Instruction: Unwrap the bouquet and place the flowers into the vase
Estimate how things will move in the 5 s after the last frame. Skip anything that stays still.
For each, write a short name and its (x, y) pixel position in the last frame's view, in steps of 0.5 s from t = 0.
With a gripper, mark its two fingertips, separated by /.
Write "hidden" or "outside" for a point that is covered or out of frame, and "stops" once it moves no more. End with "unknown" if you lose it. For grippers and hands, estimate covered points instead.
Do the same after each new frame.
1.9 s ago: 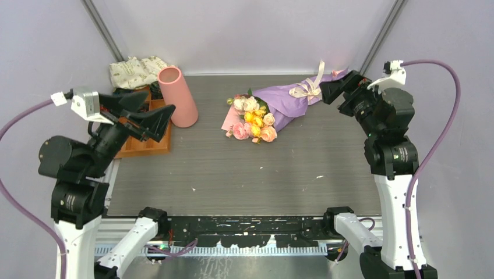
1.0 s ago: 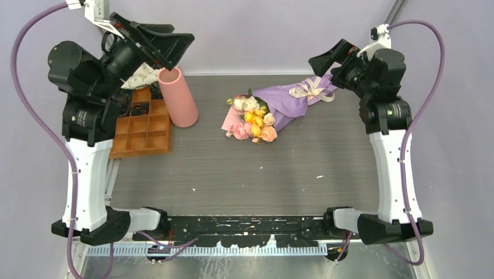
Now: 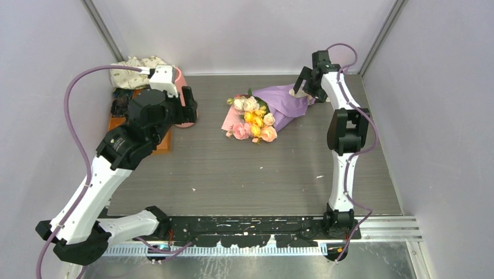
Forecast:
flower bouquet in purple wrapping paper: (274, 108) (273, 109) (259, 135) (245, 160) (242, 166) (249, 158) (262, 142) (275, 126) (279, 122) (280, 122) (269, 133)
cream ribbon: (311, 89) (311, 89) (300, 115) (287, 144) (284, 149) (289, 143) (299, 133) (308, 123) (309, 123) (305, 128) (291, 143)
robot's left gripper: (175, 101)/(197, 102) (183, 103)/(203, 105) (176, 105)/(197, 107) (179, 120)/(197, 123) (150, 128)/(169, 130) (125, 135)/(146, 134) (131, 137)/(152, 136) (156, 132)/(175, 133) (189, 130)/(205, 133) (221, 139)/(237, 146) (223, 139)/(238, 145)
robot's right gripper: (296, 93)/(314, 101) (293, 98)/(306, 104) (286, 110)/(287, 110) (270, 153)/(276, 153) (255, 148)/(275, 144) (229, 169)/(243, 157) (239, 147)/(240, 147) (258, 111)/(260, 111) (282, 88)/(293, 89) (319, 120)/(328, 123) (302, 141)/(311, 143)

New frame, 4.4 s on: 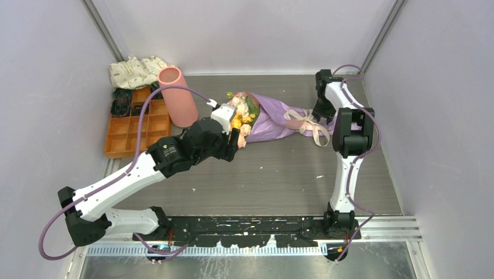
flower bouquet in purple wrapping paper: (281, 121) (270, 132) (260, 143) (250, 154) (249, 154) (249, 154) (249, 154) (252, 154) (261, 151) (272, 149) (275, 148)
cream ribbon: (307, 126) (293, 141) (278, 157) (264, 172) (263, 173) (264, 174) (264, 176) (262, 171) (274, 164) (286, 159) (292, 160)
robot's left gripper: (222, 140)/(237, 146) (223, 139)/(238, 145) (215, 146)/(231, 152) (227, 150)/(242, 156) (227, 153)/(241, 158) (216, 155)/(230, 158) (215, 152)/(229, 155) (230, 144)/(244, 147) (236, 150)/(249, 153) (236, 154)/(249, 156) (234, 146)/(247, 147)
robot's right gripper: (319, 120)/(328, 123) (301, 141)/(310, 143) (259, 164)/(269, 164) (269, 152)/(279, 153) (266, 171)/(276, 171) (265, 177)/(275, 176) (270, 177)/(270, 177) (271, 162)/(271, 162) (283, 159)/(284, 159) (301, 140)/(301, 140) (291, 149)/(305, 150)

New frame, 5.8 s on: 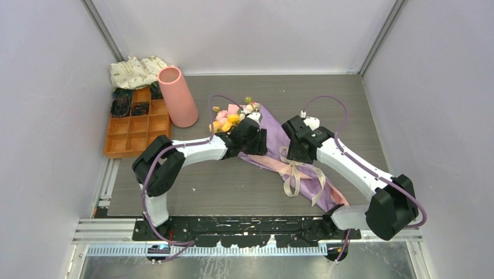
cream ribbon: (299, 174) (301, 170) (303, 167) (304, 163) (310, 154) (315, 151) (312, 159) (311, 159) (309, 158) (304, 156) (306, 146)
robot's left gripper: (254, 148)/(266, 150) (254, 149)/(266, 151) (255, 149)/(266, 150) (256, 149)/(267, 151) (256, 149)/(267, 150) (254, 149)/(265, 151) (256, 148)/(268, 152) (254, 149)/(267, 153) (253, 148)/(265, 153) (256, 154)/(268, 158) (262, 157)/(274, 161)
robot's right gripper: (294, 158)/(304, 161) (293, 161)/(297, 162) (297, 153)/(298, 153) (306, 129)/(307, 129) (346, 91)/(346, 91) (353, 100)/(362, 103) (316, 163)/(327, 167) (317, 162)/(328, 167) (318, 165)/(326, 169) (312, 152)/(312, 153) (290, 121)/(290, 121)

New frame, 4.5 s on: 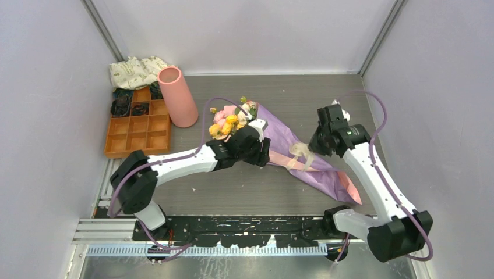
flower bouquet in purple wrapping paper: (278, 148) (278, 148) (278, 148) (278, 148) (278, 150) (277, 151) (276, 151) (275, 151) (274, 151) (269, 152) (267, 153)
cream ribbon: (304, 156) (306, 145) (309, 135) (333, 133) (331, 137) (332, 139) (334, 139) (330, 139) (324, 142) (310, 162) (306, 167)
robot's left gripper: (257, 154)/(269, 159) (262, 157)/(273, 161) (261, 159)/(272, 163) (261, 159)/(272, 163) (276, 151)/(288, 156) (292, 167)/(302, 175) (290, 166)/(300, 174) (291, 163)/(302, 171) (284, 170)/(287, 172) (251, 159)/(254, 161) (263, 168)/(271, 174)
robot's right gripper: (311, 149)/(311, 150) (290, 119)/(290, 119) (323, 74)/(323, 74) (392, 70)/(393, 70) (389, 66)/(389, 67) (365, 63)/(366, 64) (369, 65)/(370, 66) (364, 67)/(365, 67) (360, 69)/(362, 69) (325, 83)/(339, 88) (310, 101)/(330, 106)

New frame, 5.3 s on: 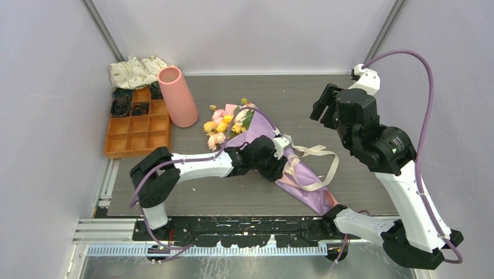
flower bouquet in purple wrapping paper: (267, 153) (263, 154) (255, 156) (247, 160) (243, 163) (242, 164) (240, 164) (238, 165) (233, 168) (229, 172) (229, 172)
cream ribbon: (307, 166) (303, 165) (296, 165) (286, 170) (281, 171) (279, 171) (275, 172) (265, 172) (256, 179) (252, 187) (255, 187)
robot's left gripper: (275, 169)/(282, 176) (278, 174)/(283, 179) (258, 174)/(259, 175) (246, 170)/(247, 170) (238, 176)/(240, 177) (236, 179)/(237, 179) (234, 180)/(235, 181) (216, 182)/(217, 182) (198, 182)/(200, 182) (178, 175)/(180, 175) (207, 176)/(214, 178)
robot's right gripper: (316, 104)/(336, 110) (312, 109)/(332, 114) (294, 132)/(310, 136) (269, 162)/(283, 164) (253, 173)/(264, 174) (252, 167)/(264, 169) (255, 165)/(257, 165) (264, 160)/(265, 160) (282, 161)/(283, 161) (272, 159)/(278, 160) (243, 175)/(254, 175)

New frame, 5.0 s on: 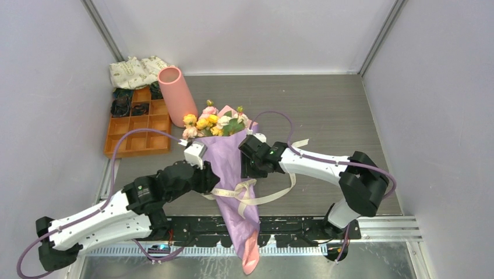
cream ribbon: (255, 187) (260, 190) (262, 191) (265, 192) (269, 193) (269, 193) (267, 187) (268, 179) (272, 173) (285, 164) (283, 169)
robot's left gripper: (212, 175)/(219, 178) (222, 186)/(231, 190) (229, 195)/(236, 199) (235, 208)/(238, 210) (236, 215)/(238, 216) (230, 213)/(232, 214) (231, 208)/(234, 209) (245, 190)/(253, 196) (245, 193)/(255, 201) (230, 198)/(232, 199) (173, 179)/(176, 179)
robot's right gripper: (242, 176)/(253, 176) (246, 183)/(257, 183) (247, 183)/(258, 184) (252, 195)/(262, 195) (262, 197)/(270, 197) (267, 197)/(267, 197) (288, 167)/(288, 167) (301, 151)/(301, 151) (307, 141)/(307, 141) (330, 127)/(331, 127) (319, 123)/(334, 128)

